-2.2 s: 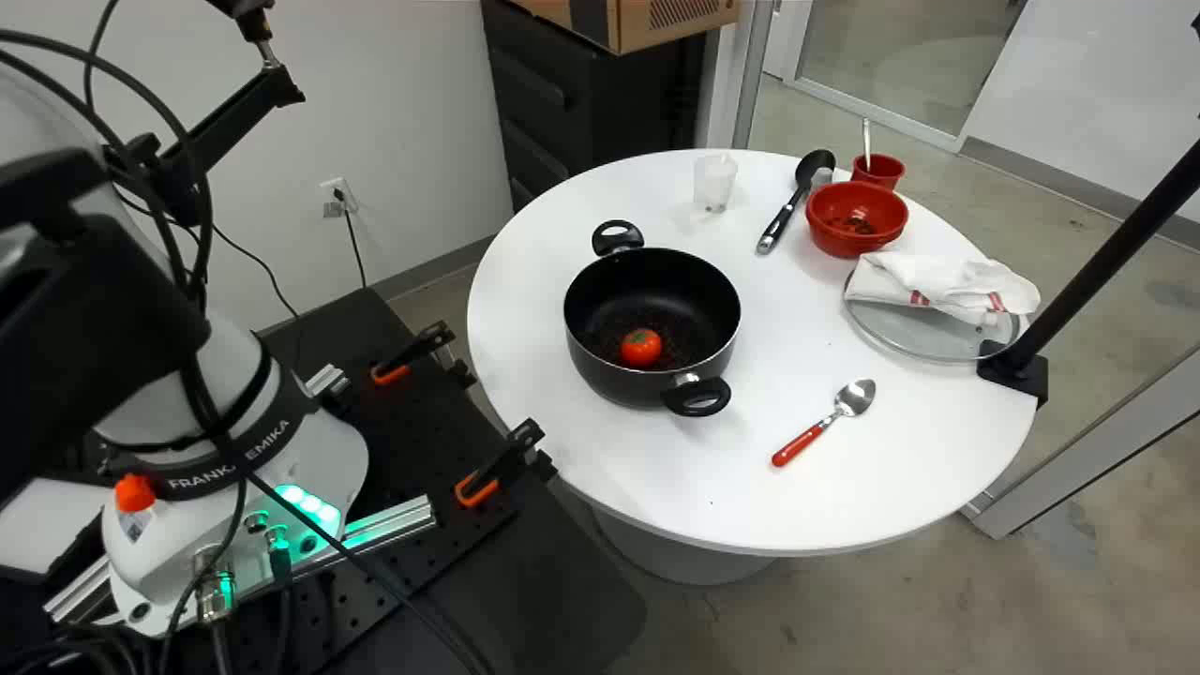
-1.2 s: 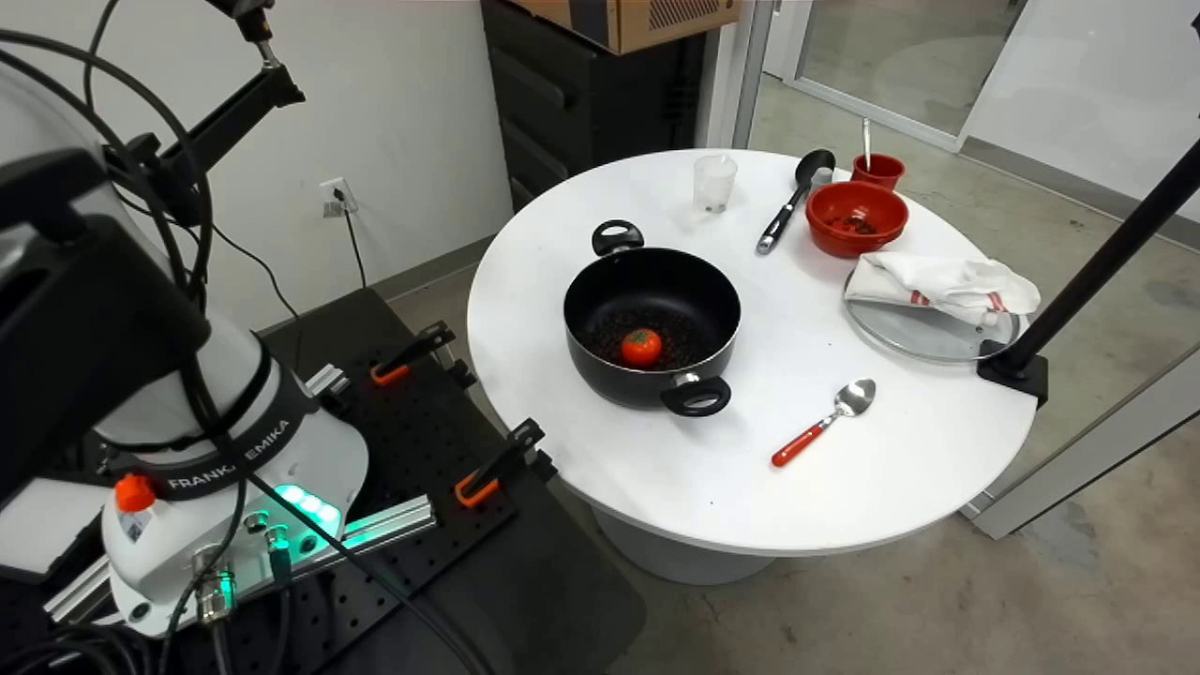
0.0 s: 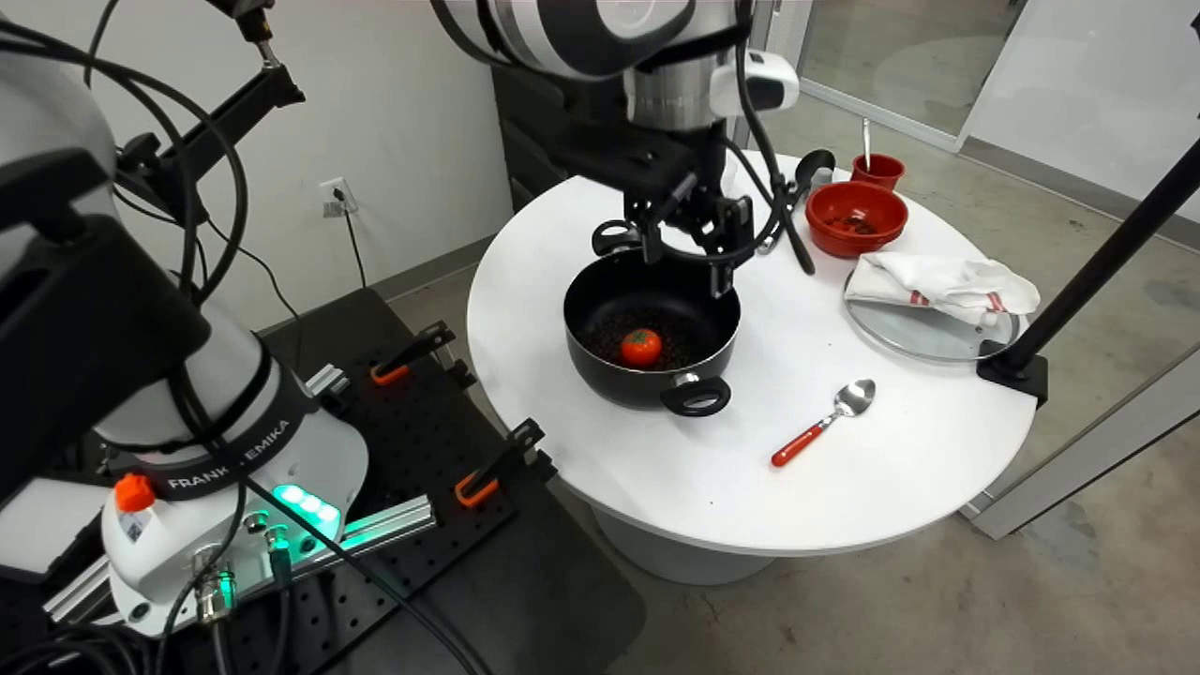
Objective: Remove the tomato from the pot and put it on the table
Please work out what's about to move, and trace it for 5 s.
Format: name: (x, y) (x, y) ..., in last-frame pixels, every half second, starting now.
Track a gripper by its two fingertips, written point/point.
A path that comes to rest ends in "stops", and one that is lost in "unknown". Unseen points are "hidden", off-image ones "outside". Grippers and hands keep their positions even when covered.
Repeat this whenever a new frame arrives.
gripper: (722, 291)/(660, 263) (705, 365)/(649, 332) (671, 349)/(618, 322) (657, 326)/(609, 300) (653, 347)/(614, 313) (647, 336)/(612, 300) (661, 359)/(627, 324) (646, 373)/(618, 345) (652, 365)/(625, 339) (667, 349)/(637, 320) (666, 345)/(648, 327)

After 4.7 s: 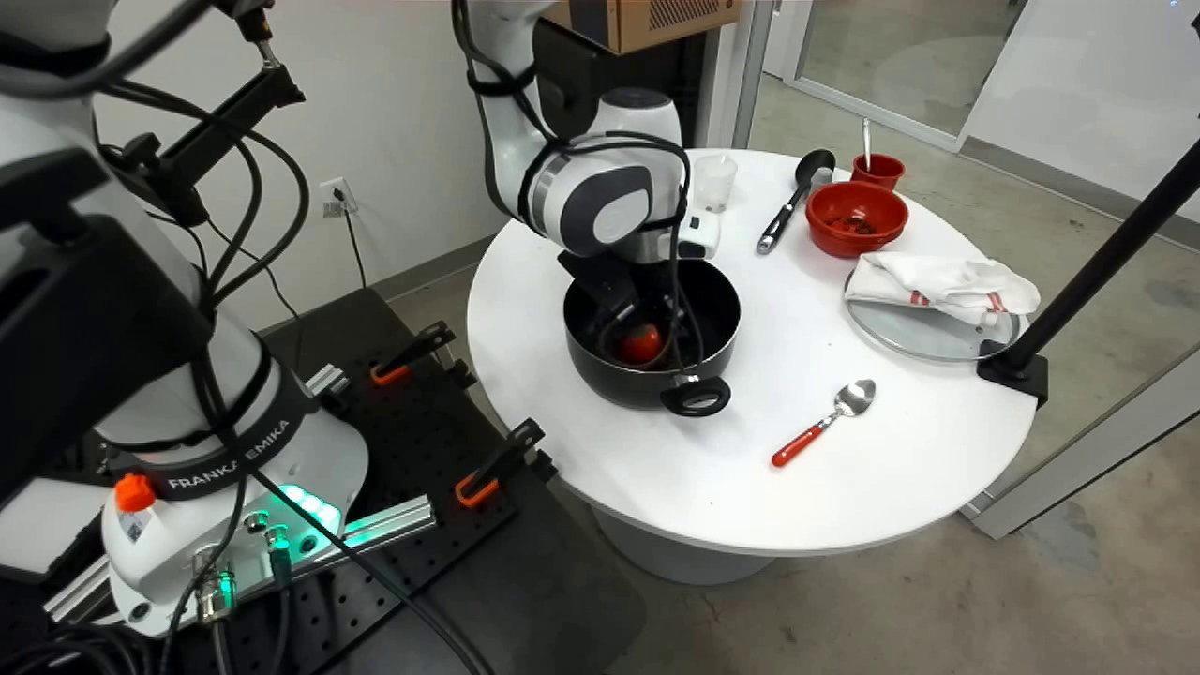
gripper: (666, 346)/(644, 325) (659, 339)/(653, 333) (677, 308)/(659, 295) (675, 362)/(631, 337) (647, 387)/(599, 363) (636, 351)/(589, 329) (633, 341)/(587, 317) (628, 341)/(584, 313) (648, 349)/(606, 320) (653, 362)/(613, 334) (652, 363)/(627, 345)

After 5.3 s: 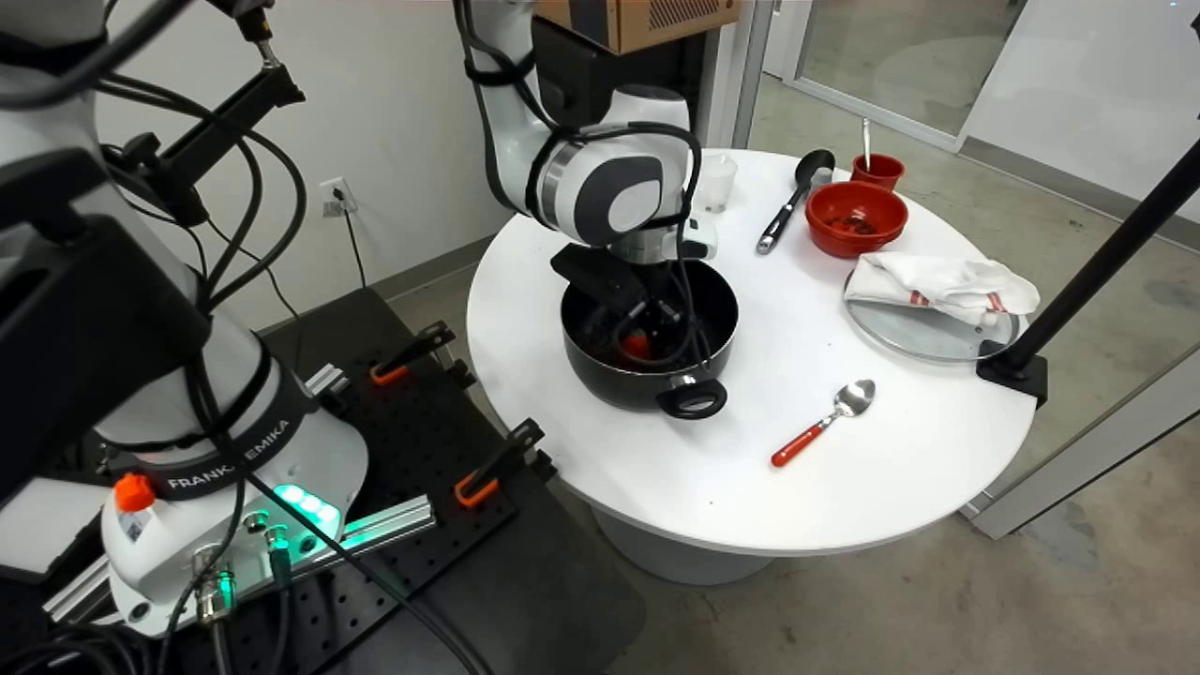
red tomato: (639, 343) (653, 264) (724, 155) (843, 209) (858, 324) (840, 413) (830, 452) stops
gripper: (652, 357)/(627, 338) (665, 277)/(638, 260) (729, 162)/(701, 146) (868, 217)/(837, 194) (885, 355)/(857, 327) (845, 438)/(820, 408) (836, 476)/(811, 445) (840, 486)/(812, 454) (839, 480)/(801, 440) (838, 474)/(794, 428) (842, 463)/(797, 417)

